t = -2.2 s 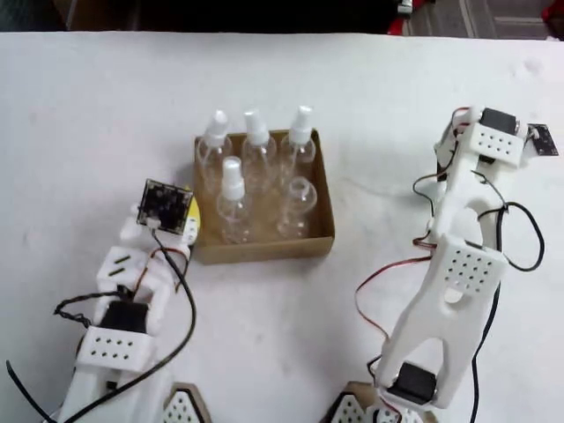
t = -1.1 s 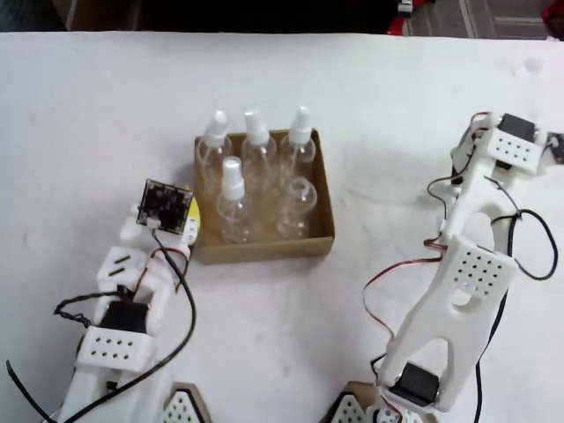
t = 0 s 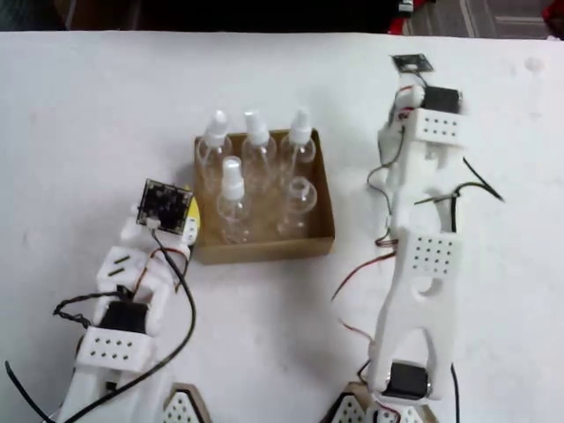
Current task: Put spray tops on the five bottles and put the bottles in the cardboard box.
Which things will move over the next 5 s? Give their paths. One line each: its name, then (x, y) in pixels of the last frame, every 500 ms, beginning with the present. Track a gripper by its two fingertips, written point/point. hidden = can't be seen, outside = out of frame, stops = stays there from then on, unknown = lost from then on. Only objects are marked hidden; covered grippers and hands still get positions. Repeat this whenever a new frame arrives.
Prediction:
white spray top: hidden hidden hidden hidden hidden (431, 105) (446, 124) (444, 161) (431, 153) (416, 138) (423, 122)
right gripper: (401, 161)/(426, 163) (397, 163)/(421, 164) (394, 178)/(410, 178) (406, 152)/(424, 152) (419, 125)/(439, 125) (417, 107)/(443, 103) (428, 114)/(460, 111) (426, 148)/(458, 144) (414, 141)/(447, 134) (399, 126)/(431, 119) (405, 109)/(441, 109)

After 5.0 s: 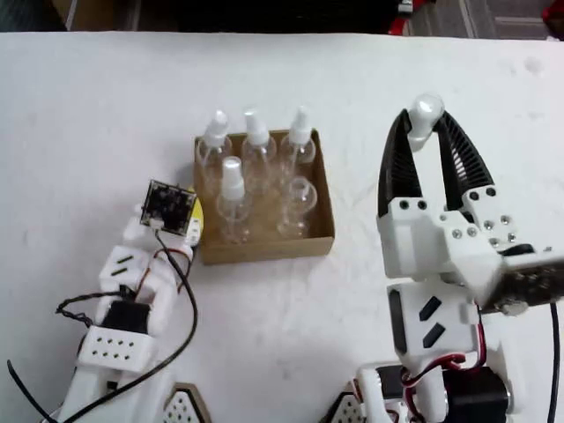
white spray top: (423, 122) (417, 103) (362, 103) (307, 103) (287, 118) (290, 142) (293, 162) (299, 169) (305, 175) (310, 181) (314, 188)
clear plastic bottle: (297, 208) (297, 208) (297, 208) (297, 208) (297, 208) (297, 208) (298, 208) (300, 210) (303, 211) (305, 213) (308, 214)
right gripper: (405, 109)/(441, 109) (400, 91)/(435, 90) (346, 94)/(375, 88) (291, 97)/(316, 86) (272, 112)/(293, 100) (275, 135)/(296, 125) (279, 155)/(299, 146) (284, 160)/(305, 151) (290, 165)/(311, 156) (295, 169)/(317, 160) (299, 169)/(326, 156)

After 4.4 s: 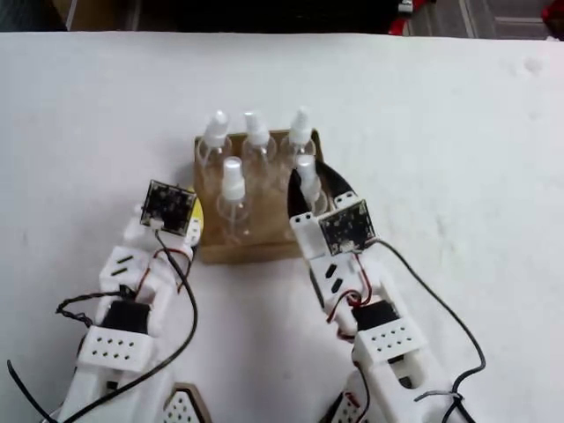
white spray top: (309, 180) (313, 186) (317, 193) (316, 196) (310, 197) (308, 197) (308, 197) (308, 195) (308, 188) stops
right gripper: (294, 169)/(316, 160) (298, 169)/(324, 157) (302, 169)/(333, 154) (310, 172)/(342, 155) (320, 176)/(352, 160) (320, 183)/(354, 167) (315, 195)/(354, 174) (310, 201)/(356, 177) (305, 194)/(349, 171) (297, 182)/(337, 163) (293, 180)/(327, 164)

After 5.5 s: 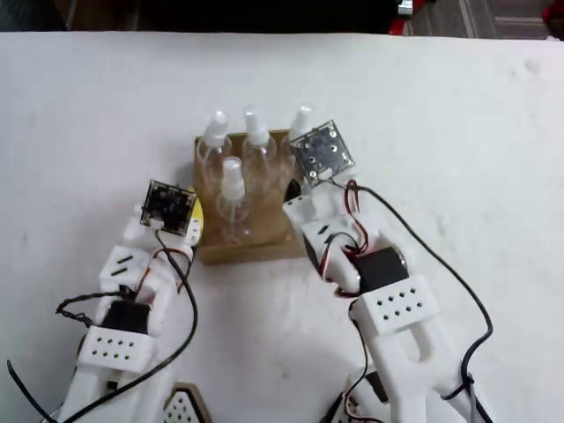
left gripper: (179, 184)/(192, 187) (179, 184)/(192, 187) (179, 184)/(192, 187) (179, 184)/(192, 187) (179, 184)/(192, 187) (178, 184)/(191, 187) (178, 184)/(191, 187) (178, 184)/(191, 187) (178, 184)/(191, 187) (175, 184)/(189, 187) (159, 177)/(173, 180)
right gripper: (293, 179)/(321, 167) (292, 179)/(321, 167) (300, 174)/(324, 166) (307, 171)/(338, 160) (314, 167)/(351, 153) (371, 184)/(384, 181) (391, 255)/(403, 252) (391, 277)/(401, 275) (358, 243)/(367, 241) (343, 256)/(353, 254) (343, 268)/(352, 266)

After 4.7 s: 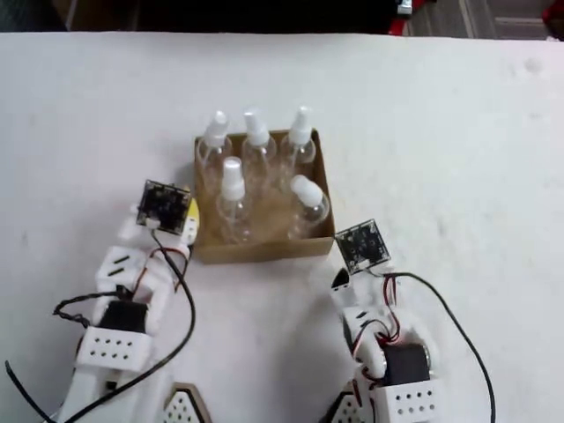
left gripper: (174, 184)/(188, 187) (149, 173)/(163, 176) (136, 200)/(156, 205) (145, 253)/(174, 258) (156, 286)/(185, 289) stops

